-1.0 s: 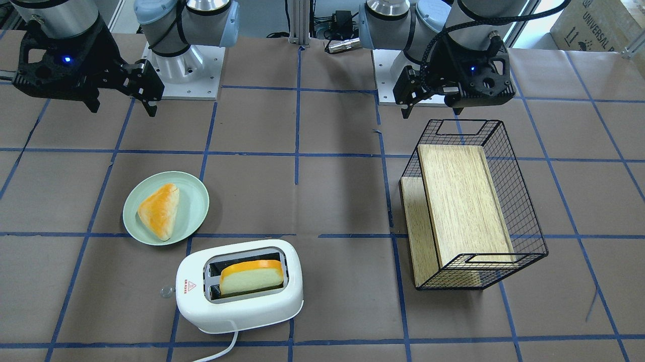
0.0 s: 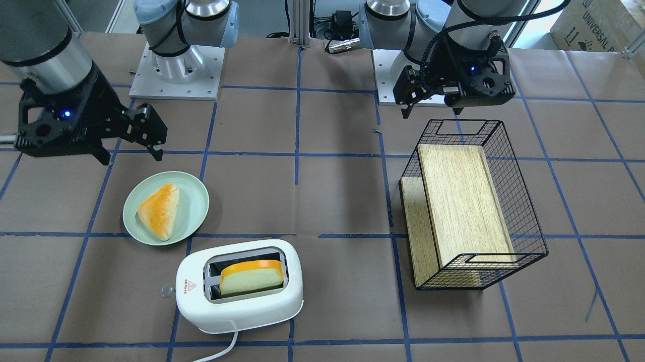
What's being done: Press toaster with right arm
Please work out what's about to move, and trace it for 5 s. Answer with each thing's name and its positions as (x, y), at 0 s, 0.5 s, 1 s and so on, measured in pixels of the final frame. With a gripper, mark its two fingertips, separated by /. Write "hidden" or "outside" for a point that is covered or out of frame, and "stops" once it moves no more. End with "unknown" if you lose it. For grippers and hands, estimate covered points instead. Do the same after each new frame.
robot's right gripper: (160, 159)/(109, 163) (141, 223)/(116, 229) (130, 268)/(130, 268) (148, 295)/(148, 295) (161, 302)/(161, 302) (167, 298)/(167, 298) (169, 294)/(169, 294) (173, 291)/(172, 292) (176, 295)/(175, 296) (167, 298)/(165, 298) (146, 300)/(113, 309)

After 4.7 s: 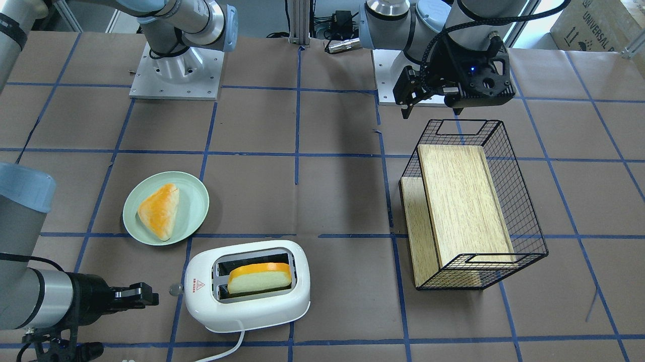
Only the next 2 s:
robot's right gripper: (158, 299)/(151, 301) (136, 301)/(86, 315) (116, 259)/(47, 273) (142, 181)/(79, 190) (151, 145)/(94, 151)

